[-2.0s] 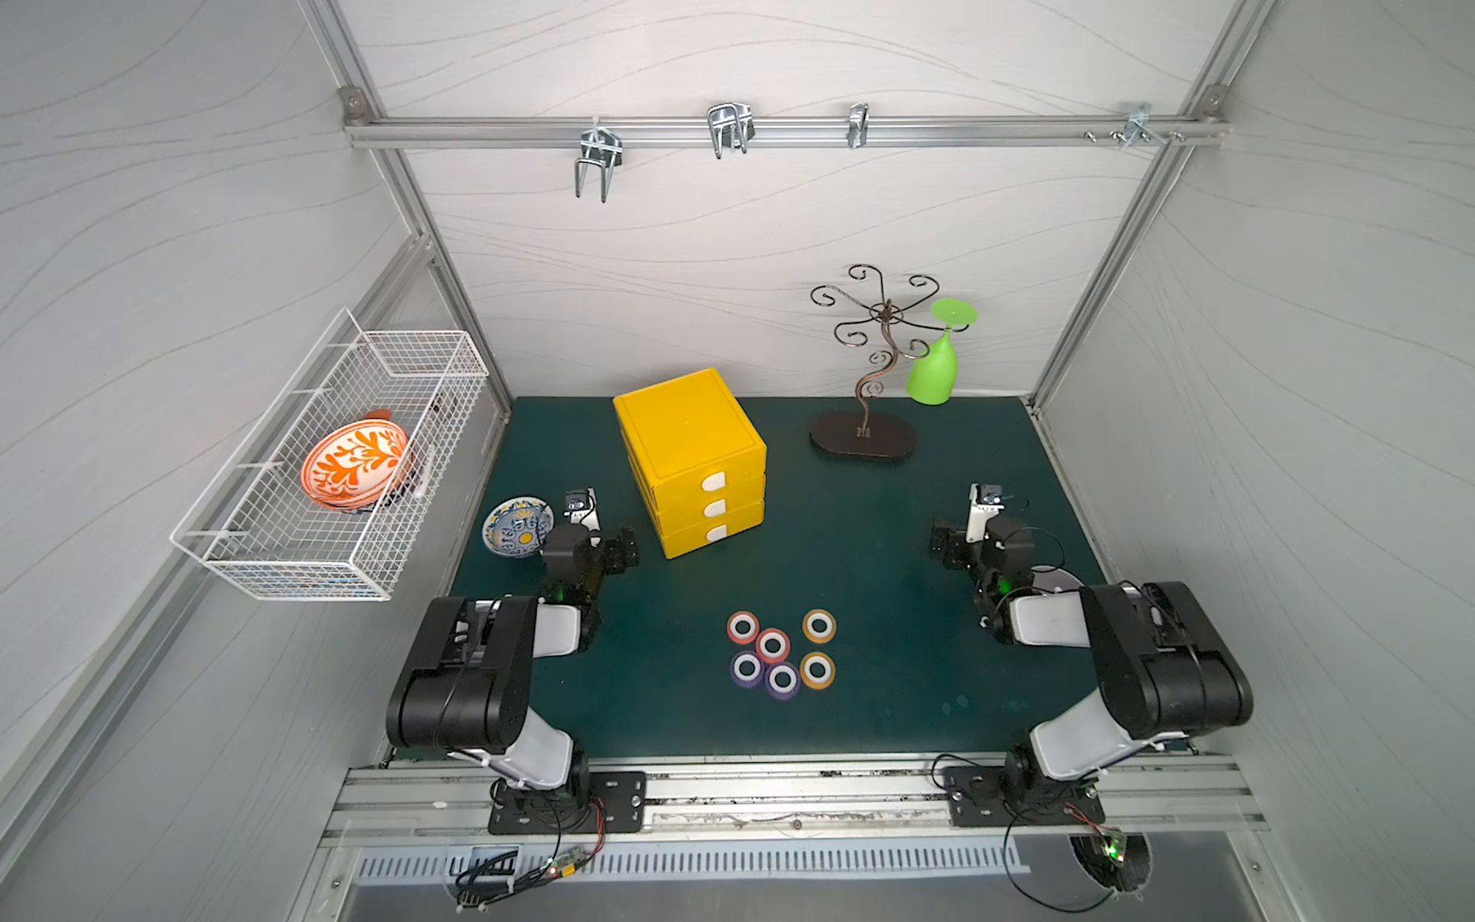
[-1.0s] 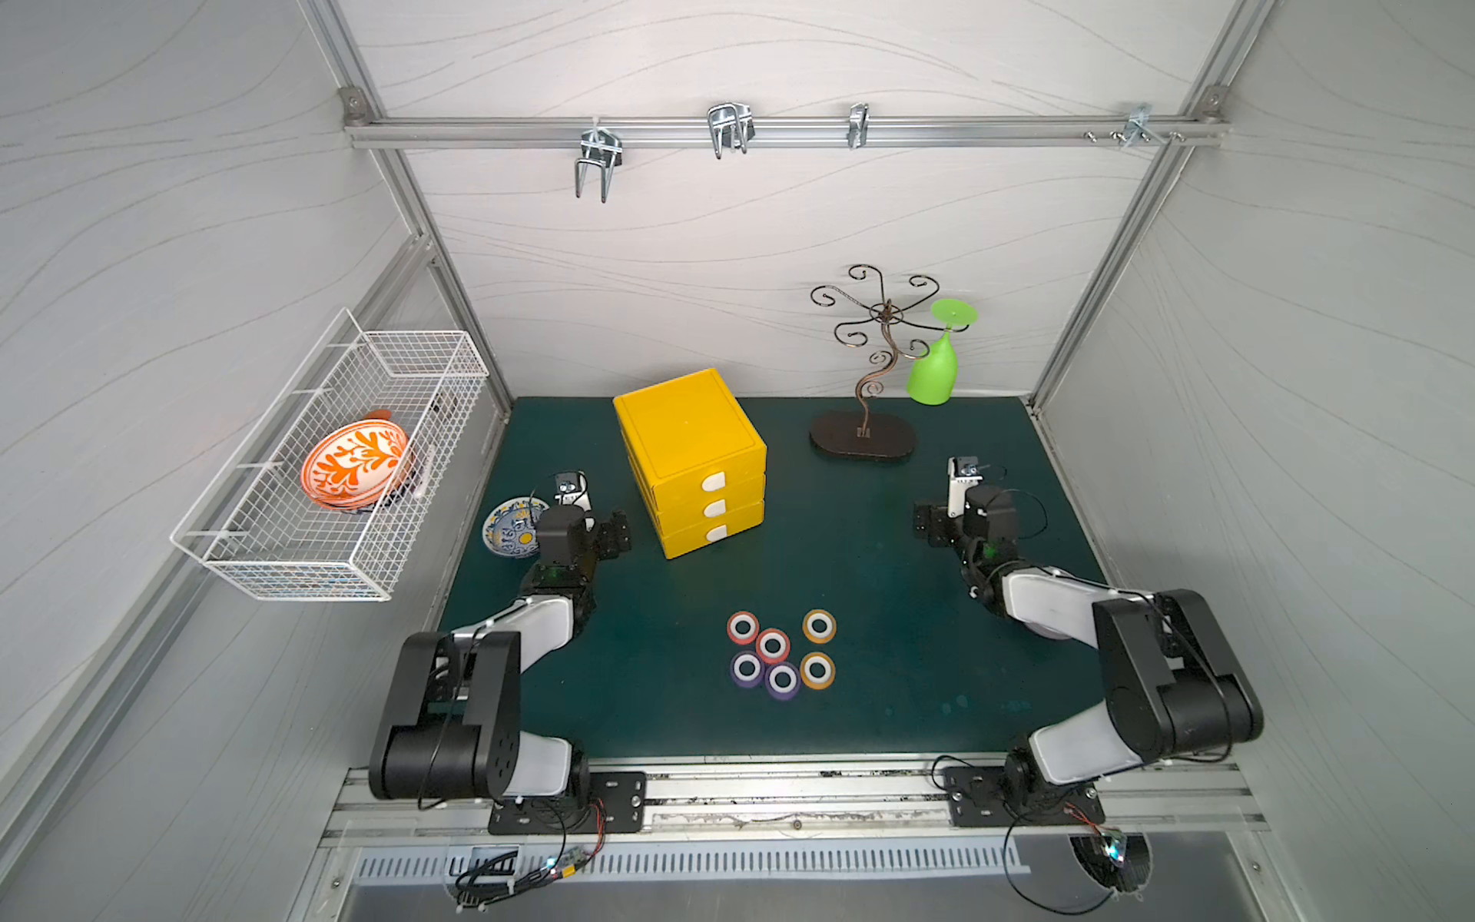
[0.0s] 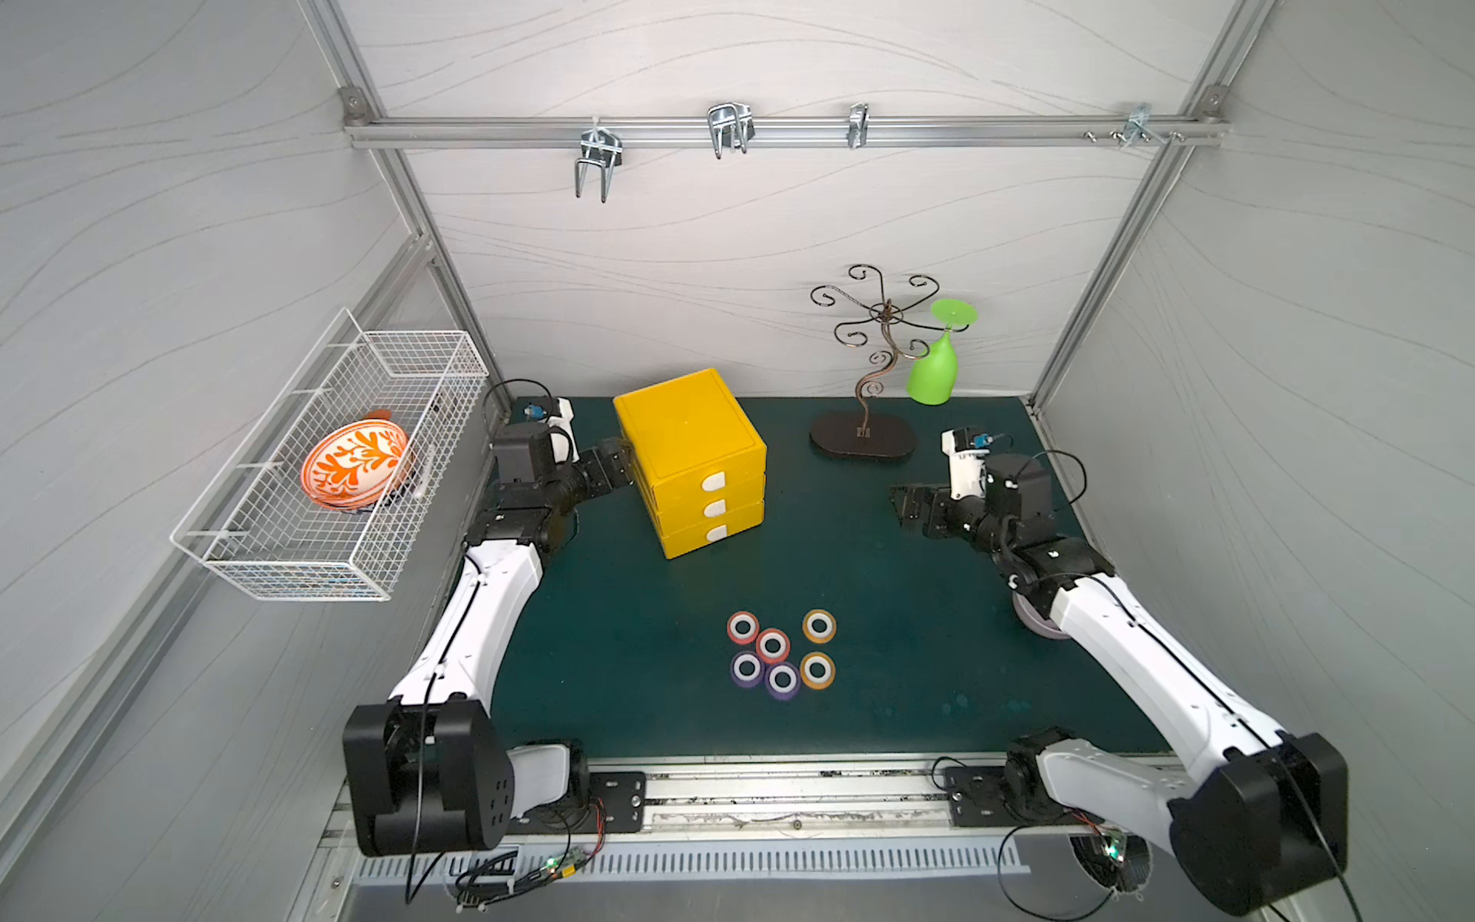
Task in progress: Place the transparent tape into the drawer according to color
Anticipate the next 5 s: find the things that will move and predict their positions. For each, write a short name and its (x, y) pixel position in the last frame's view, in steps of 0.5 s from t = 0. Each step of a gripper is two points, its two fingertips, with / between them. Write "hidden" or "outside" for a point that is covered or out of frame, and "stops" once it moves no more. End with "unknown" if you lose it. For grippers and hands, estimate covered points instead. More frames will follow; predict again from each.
yellow drawer cabinet: (691, 461) (691, 461) (696, 461) (709, 461) (739, 461) stops
yellow drawer with white handle: (696, 447) (696, 447) (699, 447) (711, 447) (741, 447) stops
left gripper: (636, 477)/(627, 445) (641, 459)/(647, 429) (652, 461)/(662, 434) (674, 465)/(683, 438) (701, 464)/(712, 438) (714, 469)/(726, 443) (709, 475)/(723, 450) (703, 477)/(718, 452) stops
right gripper: (899, 521)/(894, 491) (899, 522)/(890, 492) (898, 524)/(887, 495) (893, 528)/(878, 500) (876, 539)/(857, 510) (829, 558)/(808, 526) (784, 556)/(765, 524) (768, 540)/(753, 504) (762, 526)/(751, 487) stops

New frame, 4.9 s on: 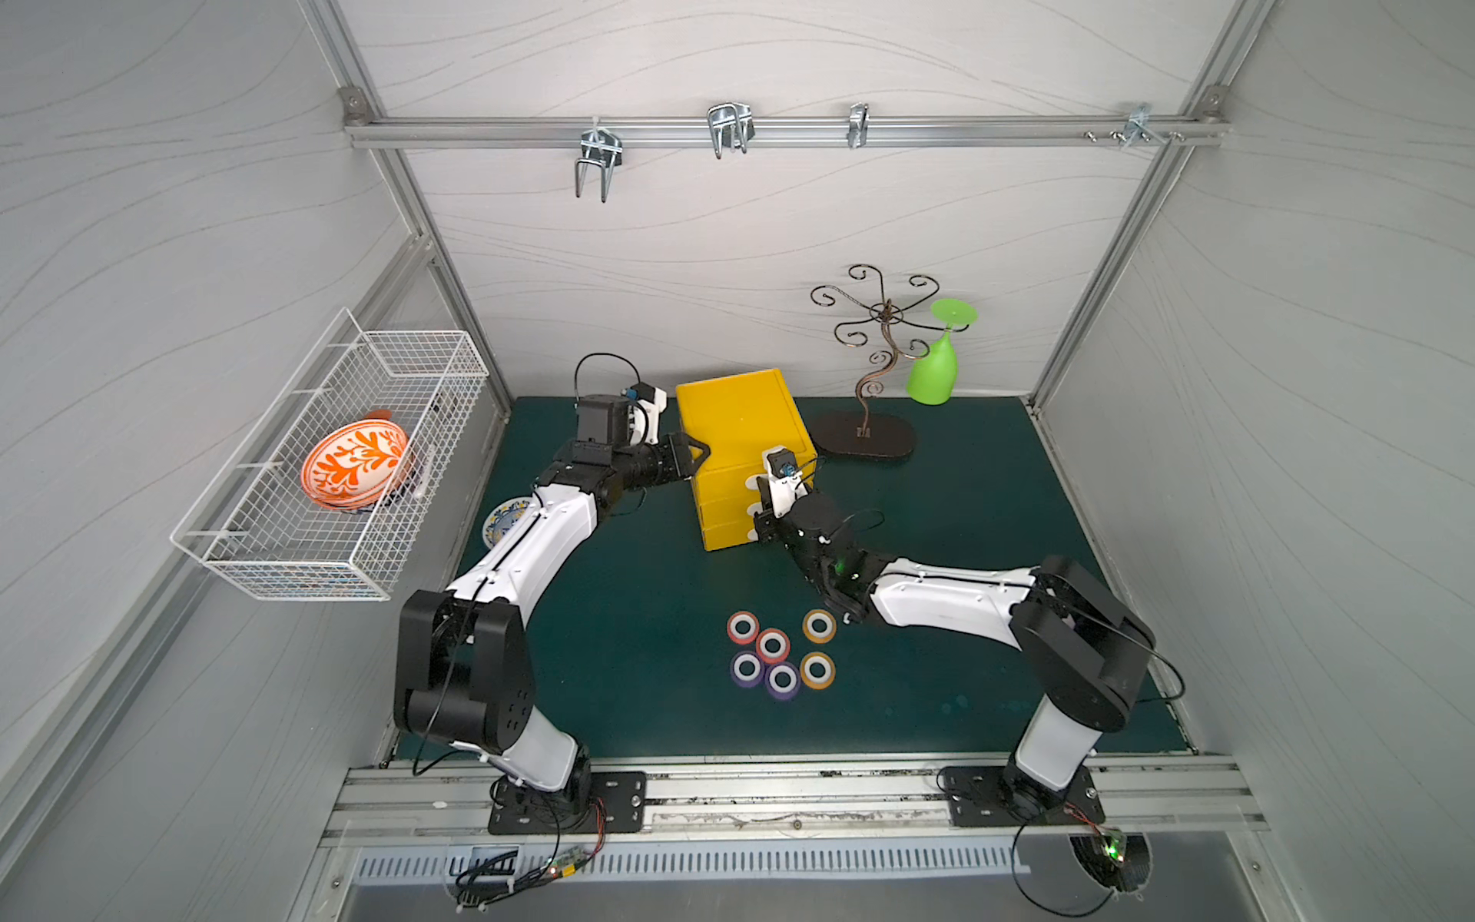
yellow drawer with white handle: (747, 445) (750, 445) (757, 448) (761, 449) (761, 448) (762, 452) (767, 470) (772, 490) stops
left gripper: (694, 475)/(710, 449) (697, 475)/(711, 450) (702, 477)/(718, 452) (705, 477)/(721, 454) (705, 477)/(721, 454) (705, 477)/(721, 454) (705, 477)/(722, 454) (706, 478)/(724, 455) (712, 481)/(728, 458) (714, 491)/(729, 467) (691, 515)/(699, 489)
right gripper: (758, 523)/(756, 484) (761, 528)/(752, 494) (761, 528)/(754, 495) (753, 527)/(746, 490) (762, 521)/(757, 486) (767, 520)/(762, 487) (774, 538)/(768, 505) (780, 562)/(773, 530) (785, 584)/(773, 551) (820, 616)/(800, 582) (833, 665)/(818, 635)

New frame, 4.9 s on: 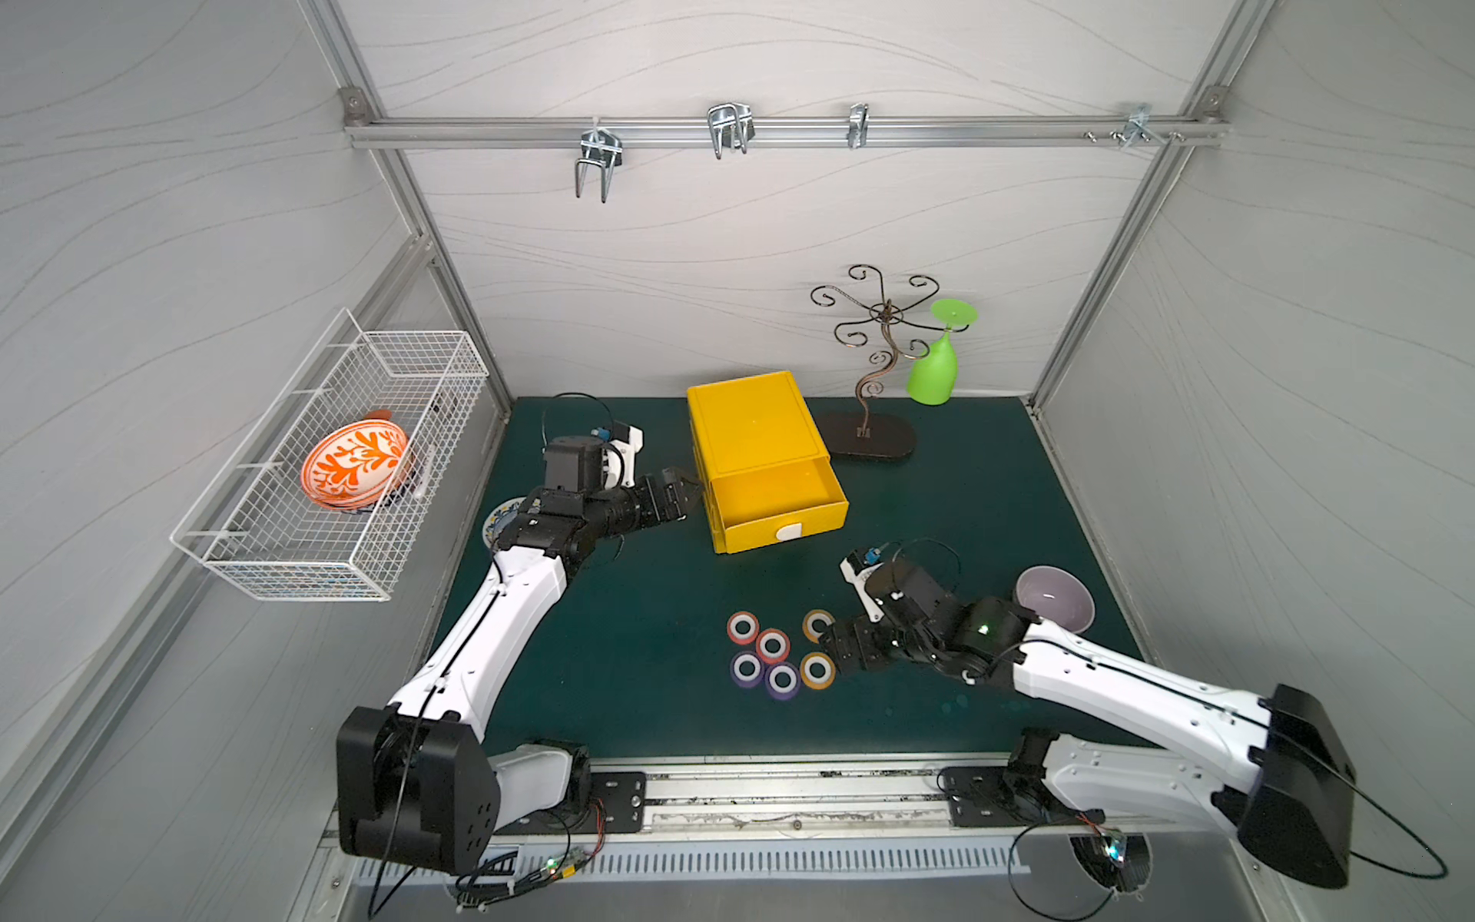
yellow tape roll: (816, 671) (816, 671) (816, 671) (816, 671) (816, 671) (816, 671) (820, 673) (829, 626) (834, 567) (803, 527) (770, 516)
left gripper: (694, 509)/(703, 484) (680, 535)/(686, 508) (675, 544)/(680, 516) (678, 546)/(682, 519) (678, 551)/(685, 523) stops
right gripper: (834, 662)/(818, 632) (829, 677)/(818, 649) (825, 685)/(816, 657) (823, 685)/(814, 657) (818, 687)/(809, 659) (814, 687)/(804, 662) (818, 685)/(811, 664) (833, 640)/(826, 618) (846, 583)/(839, 560) (817, 537)/(809, 515) (783, 516)/(774, 491)

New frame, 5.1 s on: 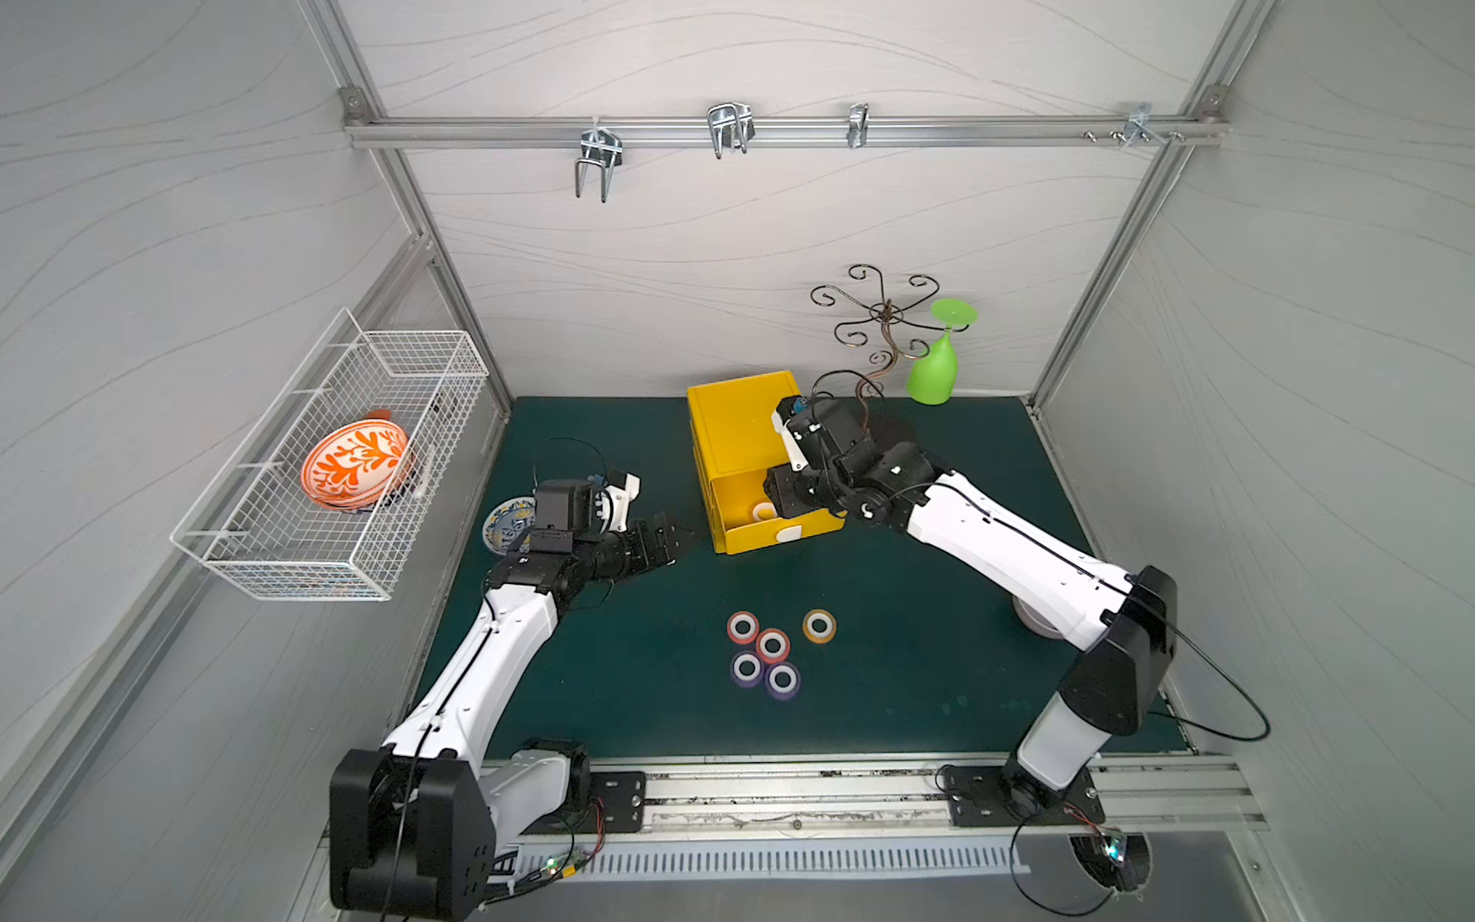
yellow tape roll: (818, 625) (818, 625) (818, 625) (818, 625) (818, 625) (818, 625) (819, 624) (822, 622) (825, 620) (830, 610) (843, 574)
right gripper: (777, 512)/(767, 486) (796, 534)/(782, 504) (837, 597)/(823, 567) (837, 632)/(830, 602) (831, 637)/(825, 608) (826, 639)/(821, 612) (823, 640)/(819, 613) (826, 638)/(821, 612) (828, 636)/(823, 611) (833, 620)/(828, 598) (848, 553)/(843, 532)

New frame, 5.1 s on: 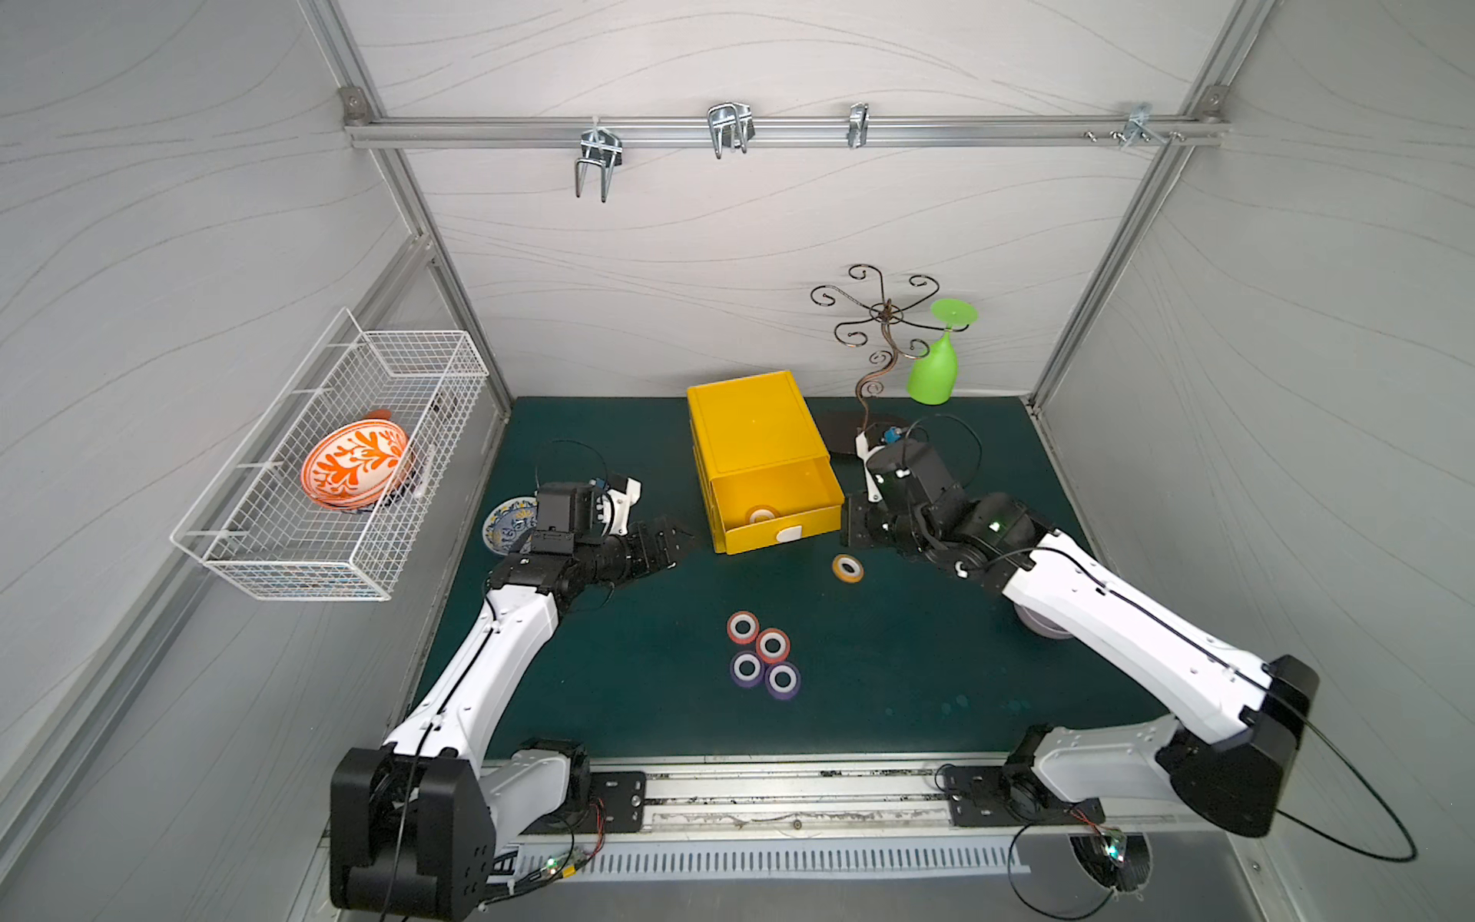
yellow tape roll: (846, 567) (853, 553) (853, 553) (853, 553) (853, 553) (853, 553) (853, 553) (853, 553) (863, 549) (883, 529) (854, 512)
right gripper: (850, 539)/(846, 519) (878, 537)/(871, 512) (871, 516)/(876, 493) (854, 532)/(868, 526) (847, 542)/(867, 547) (844, 544)/(864, 552) (844, 545)/(862, 554) (844, 547)/(861, 556) (857, 543)/(869, 554) (883, 523)/(890, 538) (860, 513)/(859, 512)

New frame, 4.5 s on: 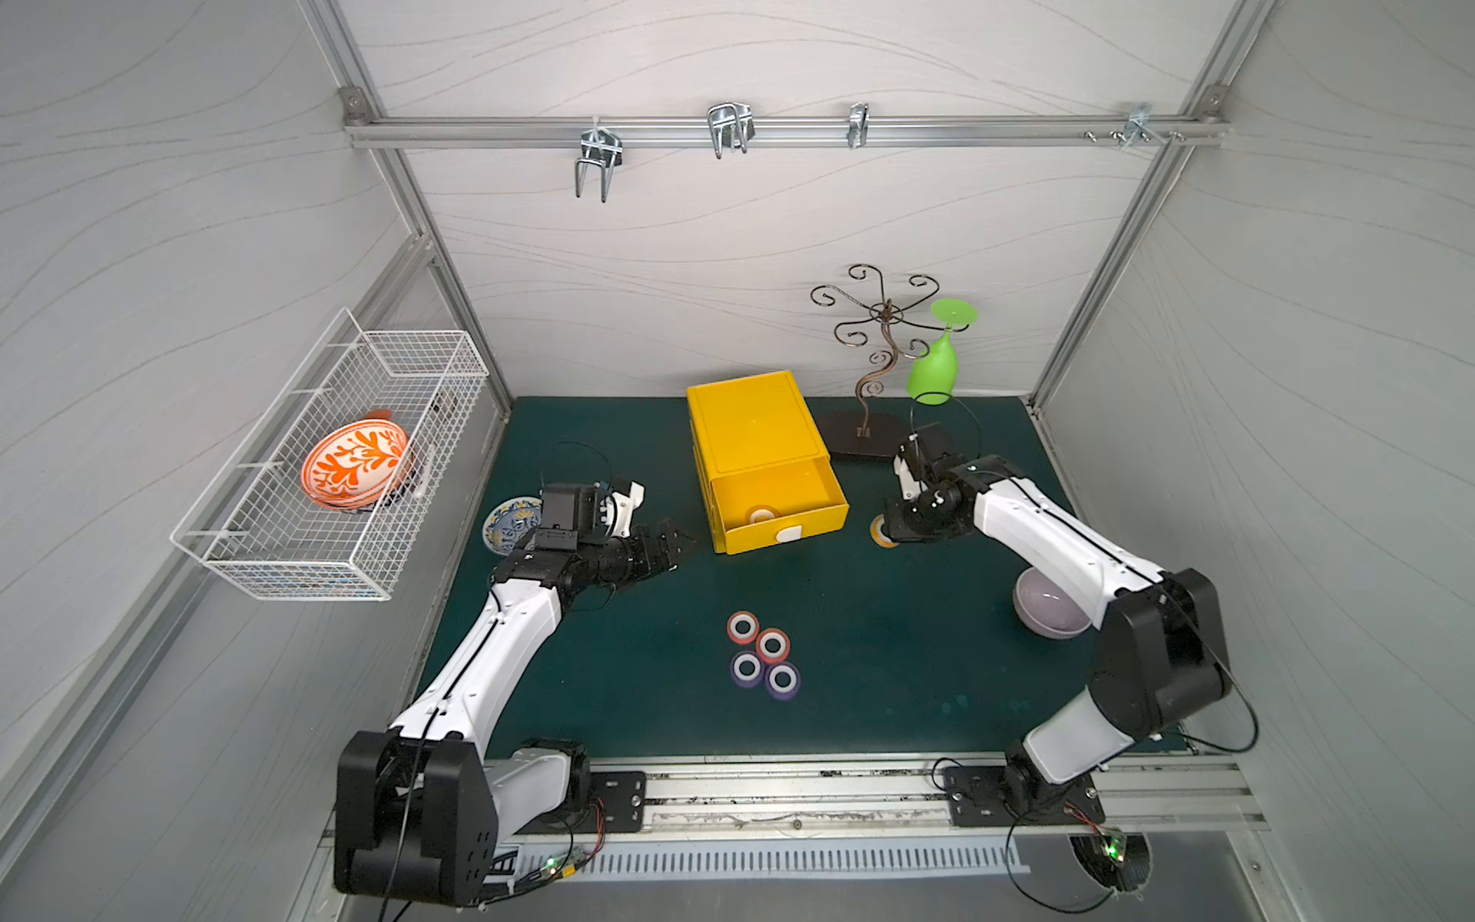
yellow drawer with white handle: (774, 496) (774, 496) (774, 496) (774, 496) (774, 496) (774, 496) (774, 495) (774, 493) (769, 475) (763, 458) (761, 449)
yellow tape roll: (885, 530) (856, 513) (826, 496) (809, 512) hidden (809, 512) hidden hidden hidden hidden hidden
left gripper: (680, 560)/(691, 535) (680, 560)/(691, 535) (680, 560)/(691, 535) (677, 542)/(685, 514) (682, 490)/(692, 465) (710, 469)/(724, 447) stops
right gripper: (885, 523)/(892, 539) (862, 514)/(861, 514) (838, 505)/(831, 489) (821, 517)/(808, 489) (806, 562)/(785, 534) (803, 593)/(782, 562) (798, 601)/(776, 568) (787, 584)/(772, 552) (777, 563)/(761, 531) (768, 543)/(754, 511) (760, 536)/(748, 502)

